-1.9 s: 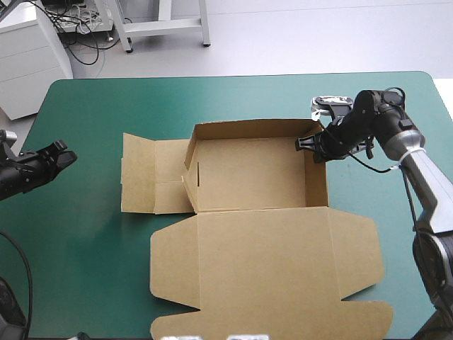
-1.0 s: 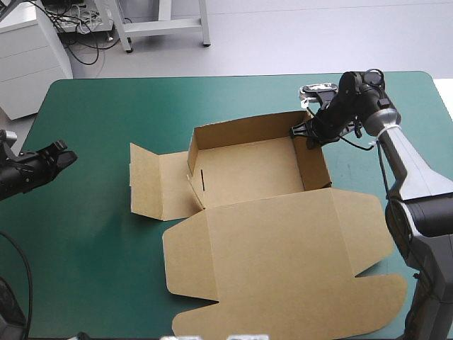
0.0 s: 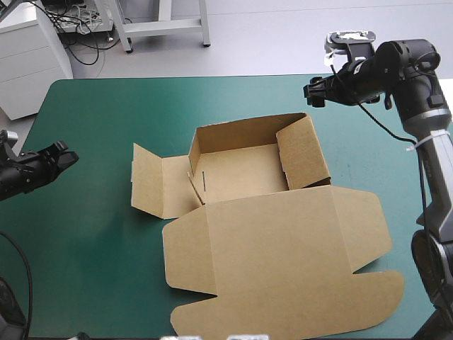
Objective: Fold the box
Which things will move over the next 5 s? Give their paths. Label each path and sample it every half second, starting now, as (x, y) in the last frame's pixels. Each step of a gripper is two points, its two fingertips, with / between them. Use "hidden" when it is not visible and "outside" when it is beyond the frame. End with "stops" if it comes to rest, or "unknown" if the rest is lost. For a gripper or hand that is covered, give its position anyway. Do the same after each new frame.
brown cardboard box: (268, 227) (268, 227) (267, 227) (266, 220) (260, 204) (244, 193) (243, 193) (255, 193) (267, 194) (268, 196) (269, 197)
left gripper: (77, 158)/(74, 154) (78, 159)/(75, 155) (78, 160)/(75, 155) (78, 161)/(75, 156) (80, 164)/(78, 159) (89, 170)/(86, 165) (124, 173)/(122, 168) (156, 165)/(156, 160) (171, 157)/(171, 151) (177, 137)/(176, 131) (185, 140)/(184, 135)
right gripper: (314, 105)/(345, 103) (305, 145)/(334, 141) (300, 162)/(327, 156) (317, 151)/(326, 148) (330, 133)/(339, 130) (335, 129)/(343, 126) (335, 129)/(343, 126) (332, 127)/(341, 125) (330, 125)/(338, 123) (328, 125)/(336, 123) (322, 125)/(330, 123)

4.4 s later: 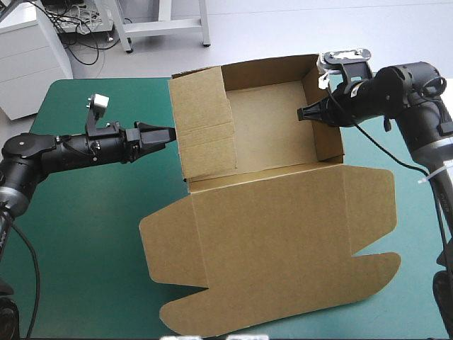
brown cardboard box: (268, 196) (269, 197) (270, 197) (269, 198) (259, 198) (252, 198) (246, 209) (247, 219) (250, 228) (252, 237) (252, 236)
left gripper: (176, 137)/(176, 131) (184, 140)/(183, 134) (191, 143)/(191, 138) (197, 146)/(196, 140) (196, 145)/(192, 140) (176, 147)/(159, 147) (176, 145)/(157, 145) (182, 152)/(164, 152) (191, 161)/(171, 160) (199, 168)/(179, 168) (195, 139)/(172, 138)
right gripper: (328, 125)/(337, 123) (323, 125)/(331, 123) (317, 126)/(325, 124) (311, 126)/(320, 124) (307, 129)/(316, 127) (307, 130)/(316, 128) (305, 137)/(314, 137) (303, 146)/(312, 145) (300, 155)/(310, 153) (298, 162)/(308, 160) (295, 148)/(314, 145)

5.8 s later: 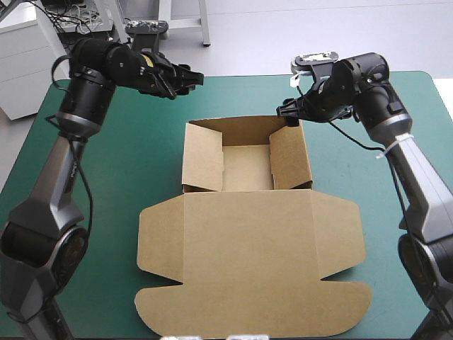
brown cardboard box: (251, 236) (251, 236) (251, 236) (251, 236) (251, 235) (319, 206) (382, 197) (393, 208) (393, 213) stops
left gripper: (189, 91)/(161, 90) (133, 96)/(94, 97) (93, 186)/(49, 189) (92, 245)/(48, 249) (93, 248)/(50, 253) (95, 249)/(51, 253) (97, 246)/(52, 251) (97, 243)/(52, 248) (97, 242)/(52, 248) (97, 244)/(52, 249) (94, 251)/(51, 255)
right gripper: (291, 125)/(323, 120) (291, 123)/(322, 118) (284, 138)/(318, 133) (281, 160)/(316, 157) (294, 162)/(309, 160) (375, 137)/(386, 137) (441, 141)/(444, 143) (452, 161)/(452, 163) (452, 165)/(452, 173) outside (436, 137)/(452, 143)

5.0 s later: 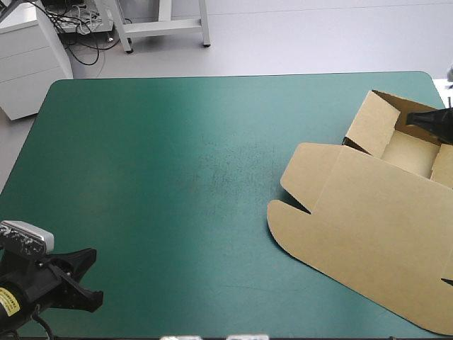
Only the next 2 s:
left gripper: (94, 251)/(51, 256) (95, 257)/(54, 260) (93, 264)/(51, 272) (91, 271)/(48, 284) (89, 278)/(45, 296)
right gripper: (436, 137)/(452, 143) (374, 167)/(415, 166) (375, 193)/(417, 194) (377, 220)/(421, 222) (380, 246)/(425, 251)

